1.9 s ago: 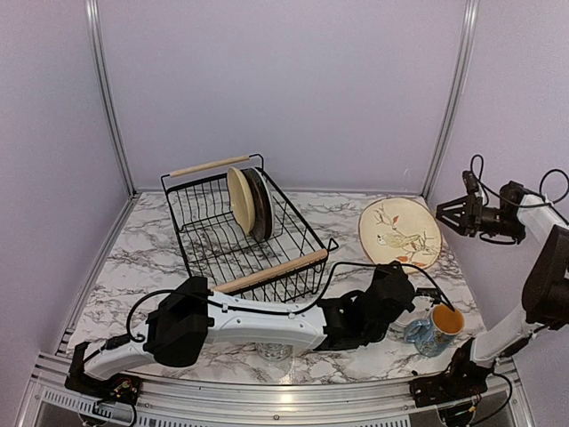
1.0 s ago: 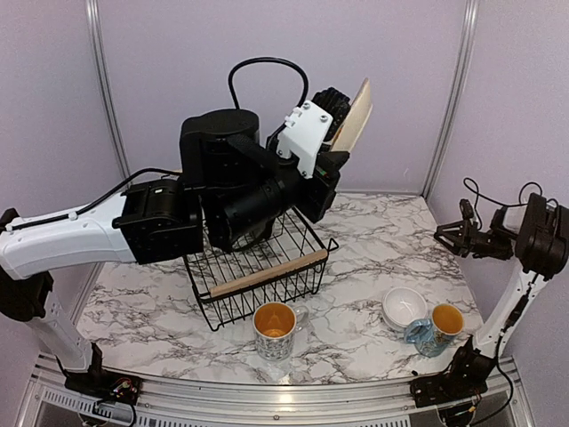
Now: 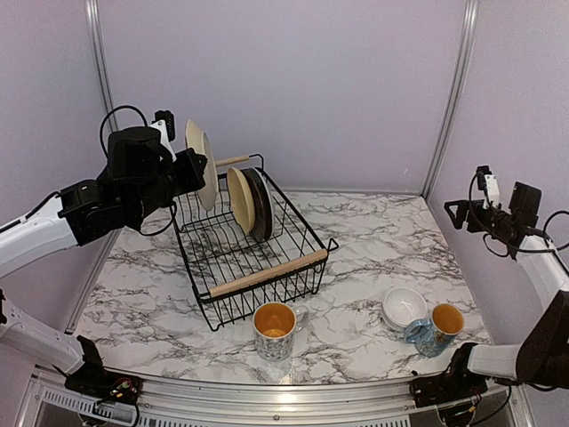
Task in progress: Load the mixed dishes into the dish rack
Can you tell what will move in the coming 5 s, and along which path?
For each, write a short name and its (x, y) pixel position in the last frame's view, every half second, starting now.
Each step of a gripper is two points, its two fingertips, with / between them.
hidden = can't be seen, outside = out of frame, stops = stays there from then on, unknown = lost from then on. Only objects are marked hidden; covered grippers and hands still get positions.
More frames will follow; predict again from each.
cream plate with bird pattern: (201, 165) (209, 196) (227, 201) (230, 205) (232, 208) (232, 207) (232, 203) (233, 205) (234, 207) (235, 205) (234, 202)
robot's left gripper: (200, 160)/(203, 159) (209, 187)/(211, 186) (227, 191)/(229, 190) (228, 192)/(230, 191) (229, 198)/(231, 197) (230, 196)/(232, 195) (228, 193)/(230, 192) (224, 187)/(234, 182) (225, 185)/(234, 180) (232, 178)/(232, 178) (228, 175)/(229, 175)
robot's right gripper: (445, 205)/(469, 203) (444, 209)/(469, 207) (442, 211)/(467, 208) (440, 212)/(464, 209) (439, 215)/(462, 212) (437, 218)/(460, 215) (435, 222)/(457, 219) stops

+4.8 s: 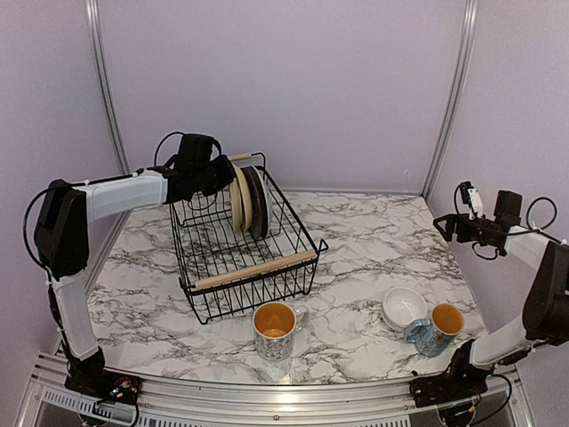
robot's left gripper: (230, 174)/(231, 173) (222, 178)/(223, 177) (220, 178)/(221, 177) (217, 176)/(222, 172) (212, 178)/(222, 168) (213, 157)/(226, 149) (224, 196)/(237, 196) (247, 208)/(260, 219) (299, 274)/(310, 292) (309, 282)/(322, 300) (308, 270)/(324, 287)
robot's right gripper: (434, 222)/(455, 219) (432, 225)/(453, 223) (432, 225)/(453, 222) (432, 226)/(452, 223) (431, 227)/(452, 225) (431, 225)/(452, 223) (433, 222)/(454, 220) (437, 214)/(453, 211) (415, 251)/(425, 235) (405, 294)/(411, 274) (405, 290)/(410, 277)

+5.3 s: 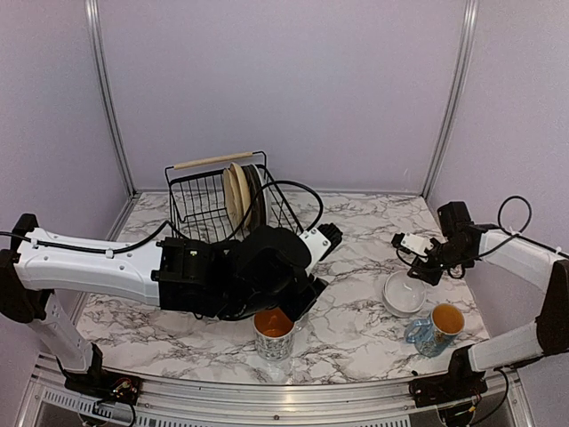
small white bowl: (405, 292) (405, 289) (405, 289) (406, 288) (407, 279) (402, 265) (401, 245) (395, 250) (388, 265) (381, 280) (382, 293)
small white bowl: (403, 297) (404, 294) (404, 294) (404, 293) (405, 284) (402, 276) (401, 275) (401, 275) (401, 275) hidden hidden
robot's left gripper: (309, 269)/(326, 286) (305, 275)/(321, 292) (302, 275)/(319, 292) (299, 274)/(317, 292) (296, 275)/(315, 293) (294, 276)/(313, 294) (298, 273)/(315, 292) (339, 262)/(351, 289) (372, 258)/(381, 287) (375, 286)/(378, 313) (370, 295)/(370, 320)
robot's right gripper: (409, 274)/(413, 266) (410, 266)/(410, 265) (403, 273)/(410, 260) (402, 285)/(409, 271) (408, 273)/(414, 264) (411, 257)/(412, 256) (414, 229)/(415, 228) (398, 241)/(399, 240) (392, 245)/(392, 245) (376, 264)/(376, 263) (376, 269)/(376, 268)

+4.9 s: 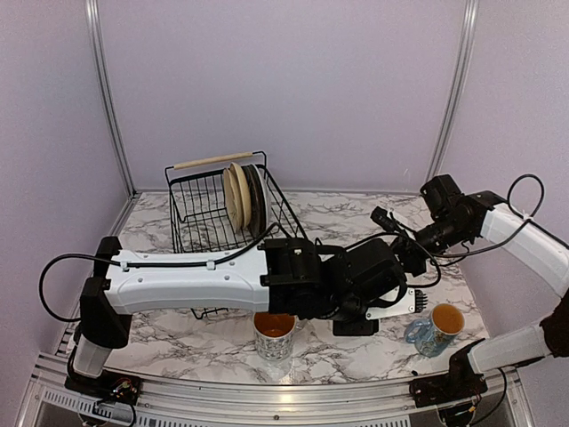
small white bowl: (384, 292) (370, 305) (360, 317) (359, 315) (359, 315) (360, 315) (361, 315) (340, 294) (295, 251) (250, 208) (221, 226)
robot's left gripper: (370, 295)/(370, 320) (343, 292)/(345, 322) (261, 243)/(278, 269) (235, 219)/(260, 241) (197, 198)/(227, 203) (179, 208)/(207, 207) (171, 215)/(198, 213) (156, 223)/(183, 219) (143, 205)/(169, 200) (133, 190)/(160, 184) (129, 191)/(156, 186)
robot's right gripper: (376, 269)/(376, 268) (371, 286)/(371, 285) (363, 301)/(363, 299) (366, 286)/(370, 273) (366, 334)/(363, 319) (366, 338)/(364, 329) (362, 332)/(362, 331) (362, 295)/(361, 294) (308, 197)/(308, 196) (248, 190)/(248, 190) (216, 217)/(216, 218)

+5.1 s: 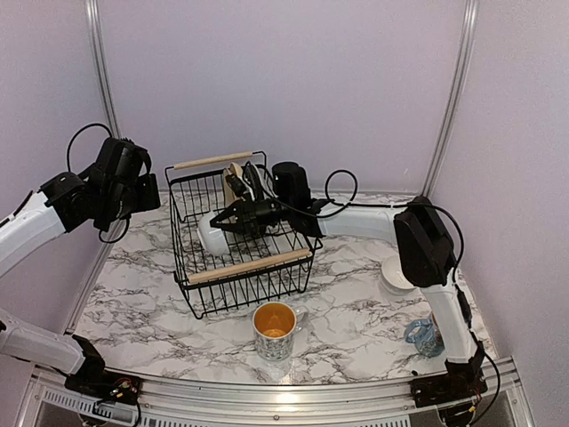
cream plate with bird pattern: (231, 201) (231, 201) (231, 201) (231, 201) (231, 201) (231, 201) (231, 201) (231, 201) (231, 201) (231, 201) (243, 204)
black wire dish rack: (237, 238) (237, 238) (237, 238) (237, 238) (237, 238) (237, 238) (237, 238) (237, 238) (237, 238) (236, 238) (253, 243)
yellow plate: (240, 196) (240, 196) (240, 196) (240, 196) (240, 196) (240, 196) (240, 196) (240, 196) (240, 196) (240, 196) (252, 200)
dark plate: (252, 201) (252, 201) (252, 201) (252, 201) (252, 201) (252, 201) (252, 201) (252, 201) (252, 201) (252, 201) (265, 206)
white plate: (260, 200) (260, 200) (260, 200) (260, 200) (260, 200) (260, 200) (260, 200) (260, 200) (260, 200) (260, 200) (273, 205)
small white bowl: (213, 234) (201, 243) (197, 244) (203, 243) (209, 230) (216, 217) (223, 204) (226, 204) (229, 205) (230, 208) (231, 219)
robot's left gripper: (128, 194)/(154, 189) (131, 198)/(157, 193) (128, 200)/(154, 195) (153, 222)/(171, 217) (160, 231)/(171, 227) (160, 220)/(178, 215) (163, 202)/(176, 198) (169, 222)/(175, 221) (167, 226)/(174, 225) (172, 228)/(173, 228) (186, 234)/(187, 234)
robot's right gripper: (212, 224)/(212, 224) (198, 232)/(198, 232) (195, 233)/(195, 234) (196, 236)/(197, 236) (196, 218)/(197, 218) (212, 204)/(212, 204) (221, 199)/(222, 199) (225, 195)/(225, 195) (226, 201)/(226, 202) (228, 204)/(228, 204) (229, 212)/(229, 212)

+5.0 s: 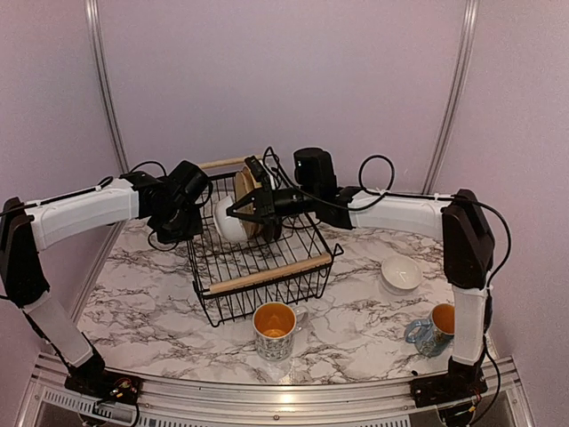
cream plate with bird pattern: (244, 205) (256, 208) (258, 209) (258, 209) (260, 208) (261, 208) (263, 210) (266, 211) (274, 213) (279, 213) (279, 213)
black wire dish rack: (254, 244) (264, 248) (266, 249) (266, 249) (267, 249) (267, 249) (269, 250) (273, 251) (282, 252) (288, 253) (288, 253)
yellow plate: (253, 200) (265, 203) (268, 204) (268, 204) (270, 205) (270, 205) (272, 206) (276, 206) (284, 207) (289, 207) (289, 207)
dark plate: (266, 206) (277, 210) (279, 211) (279, 211) (282, 212) (282, 212) (284, 213) (288, 214) (296, 214) (301, 215) (301, 215)
white plate: (274, 206) (285, 209) (287, 210) (287, 210) (290, 211) (290, 211) (292, 212) (296, 213) (304, 214) (309, 214) (309, 214)
small white bowl: (231, 220) (230, 260) (229, 269) (233, 270) (239, 269) (239, 269) (240, 268) (245, 271) (255, 272) (261, 274) (261, 274)
robot's left gripper: (187, 235)/(188, 234) (197, 238)/(197, 238) (197, 238)/(197, 238) (197, 238)/(197, 238) (197, 238)/(198, 238) (198, 237)/(198, 237) (199, 235)/(200, 235) (204, 239)/(205, 239) (213, 239)/(214, 238) (216, 239)/(230, 231) (196, 232)/(212, 224)
robot's right gripper: (228, 213)/(228, 213) (225, 252)/(225, 253) (222, 258)/(223, 259) (228, 256)/(229, 257) (241, 261)/(241, 261) (237, 252)/(240, 255) (234, 208)/(243, 204) (251, 227)/(258, 206) (245, 265)/(251, 253) (245, 274)/(252, 263) (245, 285)/(250, 275)

